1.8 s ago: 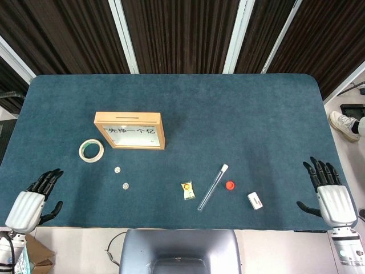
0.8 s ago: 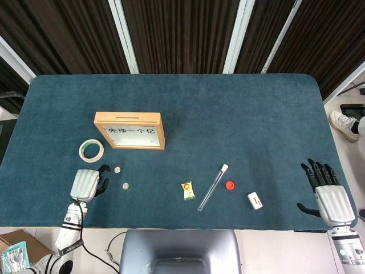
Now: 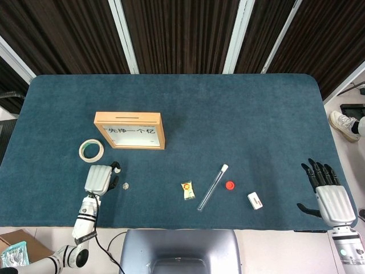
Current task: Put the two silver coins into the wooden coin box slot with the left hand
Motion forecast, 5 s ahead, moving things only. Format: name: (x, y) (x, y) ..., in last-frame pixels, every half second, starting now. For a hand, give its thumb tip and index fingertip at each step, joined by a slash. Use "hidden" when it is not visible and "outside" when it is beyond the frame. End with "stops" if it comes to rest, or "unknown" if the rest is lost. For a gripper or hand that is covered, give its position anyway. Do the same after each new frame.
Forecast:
left hand: (117, 176)/(120, 168) (118, 175)/(119, 167) (118, 173)/(120, 169) (117, 173)/(120, 169) (117, 172)/(119, 168) (117, 172)/(119, 168) (117, 170)/(118, 166) (116, 168)/(117, 165) (116, 168)/(116, 164) (116, 167)/(117, 163) (116, 165)/(116, 161)

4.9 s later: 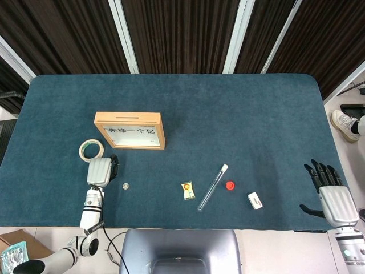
silver coin: (117, 164) (113, 157) (99, 128) (108, 111) (119, 110) (125, 113) (128, 121) (135, 141) stops
left hand: (116, 166)/(117, 163) (113, 158)/(114, 155) (97, 130)/(97, 126) (106, 112)/(107, 109) (118, 112)/(118, 108) (125, 115)/(125, 111) (126, 117)/(127, 112) (127, 123)/(129, 110) (128, 151)/(132, 137) (126, 187)/(130, 175) (129, 194)/(134, 184)
right hand: (300, 205)/(305, 165) (298, 206)/(302, 166) (295, 204)/(299, 163) (296, 201)/(300, 160) (298, 199)/(304, 158) (300, 199)/(306, 158) (300, 199)/(307, 158) (300, 199)/(307, 158) (298, 202)/(304, 160) (297, 205)/(302, 163) (298, 206)/(303, 164)

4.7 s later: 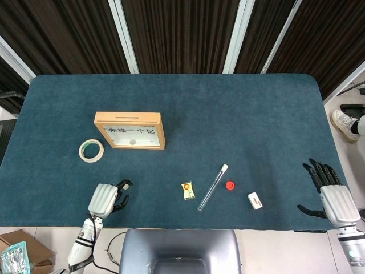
left hand: (128, 195)/(132, 184) (129, 192)/(135, 183) (127, 191)/(131, 183) (125, 190)/(129, 184) (125, 190)/(129, 184) (125, 189)/(128, 184) (125, 188)/(127, 184) (125, 188)/(127, 184) (124, 188)/(126, 184) (124, 188)/(126, 184) (123, 183)/(124, 180)

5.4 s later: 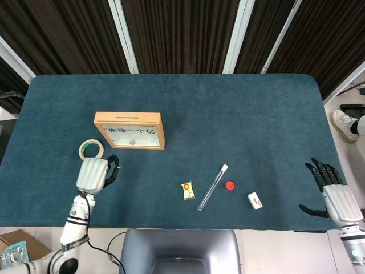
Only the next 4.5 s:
silver coin: (118, 167) (114, 122) (120, 112) (123, 113) (126, 116) (127, 116) (126, 116) (133, 126) (145, 142) (145, 142)
left hand: (117, 168)/(118, 165) (113, 124)/(113, 120) (118, 114)/(119, 110) (121, 114)/(122, 111) (124, 117)/(125, 114) (127, 118)/(127, 114) (125, 118)/(126, 115) (125, 118)/(127, 109) (107, 136)/(108, 113) (78, 162)/(77, 132)
right hand: (299, 205)/(305, 163) (303, 203)/(311, 160) (305, 201)/(314, 159) (306, 200)/(316, 158) (306, 200)/(317, 158) (307, 200)/(317, 158) (307, 200)/(317, 158) (307, 200)/(316, 158) (304, 203)/(311, 161) (299, 207)/(304, 166)

